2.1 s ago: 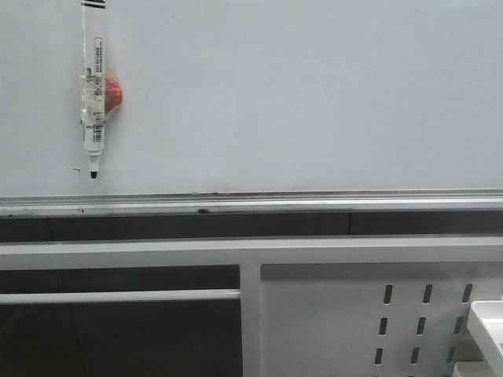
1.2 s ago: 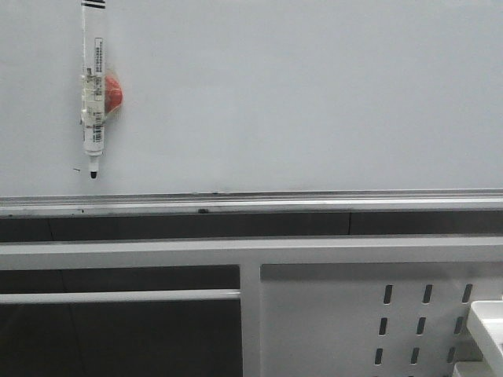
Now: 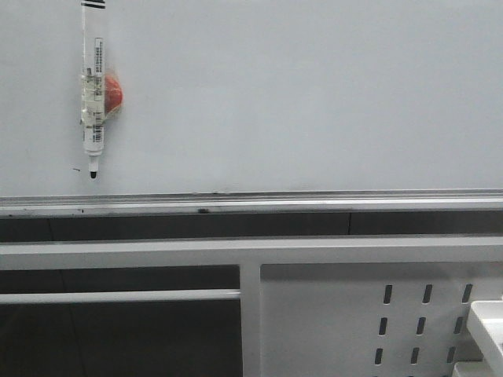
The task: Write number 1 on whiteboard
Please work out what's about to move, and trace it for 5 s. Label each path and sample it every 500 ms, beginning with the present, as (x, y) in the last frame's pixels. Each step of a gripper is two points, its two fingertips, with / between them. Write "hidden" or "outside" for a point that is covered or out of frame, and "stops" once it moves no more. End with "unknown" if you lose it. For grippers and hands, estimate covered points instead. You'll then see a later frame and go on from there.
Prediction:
left gripper: outside outside outside outside outside outside (23, 117)/(10, 119) (75, 127)/(60, 125) (121, 138)/(104, 132) (135, 146)/(116, 140) (133, 139)/(114, 132)

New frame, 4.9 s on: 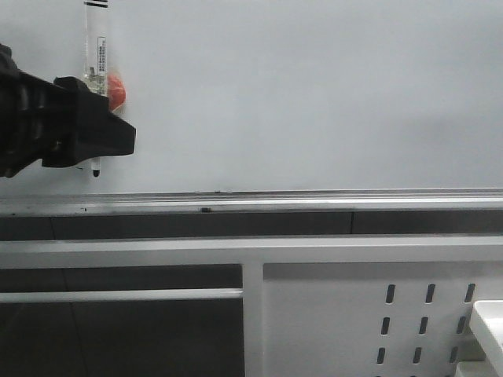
white marker with taped red magnet: (96, 85) (96, 85) (97, 83) (124, 84) (168, 86) (166, 65) (165, 53) stops
left gripper: (134, 141)/(115, 135) (130, 127)/(112, 122) (126, 119)/(108, 112) (141, 136)/(119, 110) (170, 159)/(141, 109) (172, 142)/(140, 90) (174, 131)/(141, 77) (176, 130)/(142, 74) stops
right gripper: outside outside outside outside (250, 10)/(276, 45) (226, 4)/(264, 18) (198, 4)/(251, 7) (162, 15)/(239, 22) (149, 17)/(216, 25) stops

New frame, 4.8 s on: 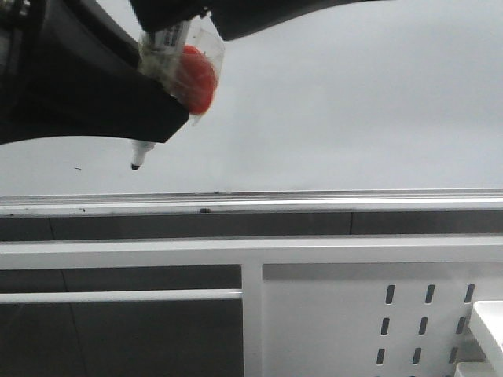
white marker with taped red magnet: (167, 50) (167, 57) (167, 63) (152, 33) (202, 13) hidden (299, 0) (296, 0) (287, 0) (303, 83) (295, 109)
left gripper: (178, 129)/(143, 72) (174, 131)/(144, 75) (167, 134)/(141, 80) (143, 101)/(119, 37) outside outside outside outside outside outside outside
right gripper: (146, 17)/(220, 27) (159, 20)/(206, 27) (179, 27)/(214, 28) outside outside outside (369, 0)/(409, 20) (360, 0)/(398, 11) (345, 0)/(380, 18) (321, 80)/(342, 128) (295, 100)/(324, 150)

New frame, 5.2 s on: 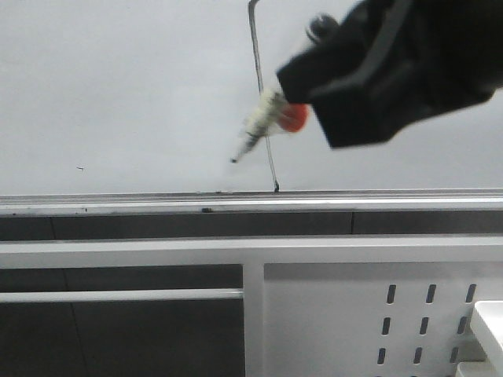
white marker with taped red magnet: (283, 96) hidden hidden hidden hidden hidden (138, 17) (146, 24) (166, 25) (186, 41) (189, 53)
left gripper: outside outside outside outside outside outside (170, 75)/(134, 63) (174, 68)/(154, 72) (198, 47)/(190, 77) (234, 54)/(212, 90) (243, 54)/(220, 100)

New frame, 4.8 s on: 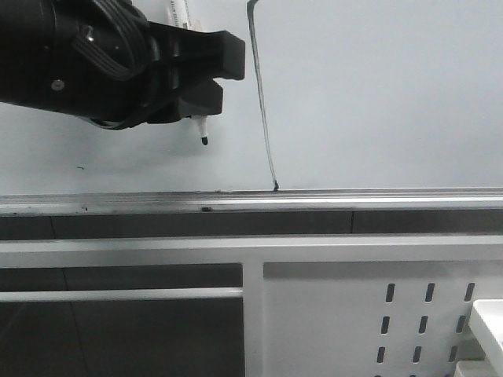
white marker with taped red magnet: (189, 52) (189, 56) (182, 62) (178, 64) stops
left gripper: (240, 57)/(219, 99) (246, 48)/(223, 101) (249, 46)/(231, 104) (251, 51)/(244, 110) (247, 46)/(250, 108) (240, 33)/(248, 101) (228, 53)/(240, 119) (189, 54)/(162, 94) outside outside outside

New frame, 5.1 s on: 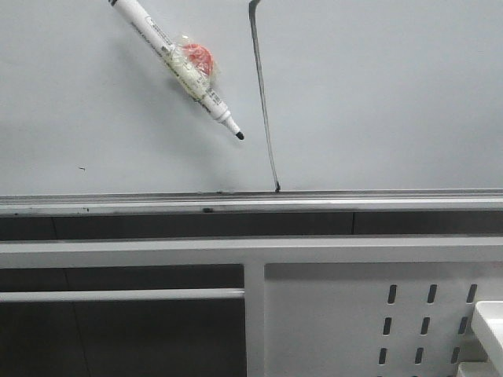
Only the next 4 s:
white marker with taped red magnet: (178, 64) (183, 64) (189, 64) (187, 64) (183, 64) (178, 64) stops

